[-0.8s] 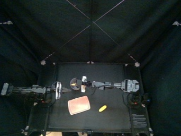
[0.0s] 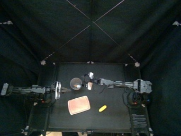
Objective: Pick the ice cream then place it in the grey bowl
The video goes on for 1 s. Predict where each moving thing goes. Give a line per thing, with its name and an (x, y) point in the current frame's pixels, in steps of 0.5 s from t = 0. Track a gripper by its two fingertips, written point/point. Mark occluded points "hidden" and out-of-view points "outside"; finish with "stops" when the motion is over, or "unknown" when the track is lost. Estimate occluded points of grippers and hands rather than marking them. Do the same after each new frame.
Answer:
right gripper: (81, 76)/(80, 85) (95, 80)/(94, 88) (109, 81)/(108, 90)

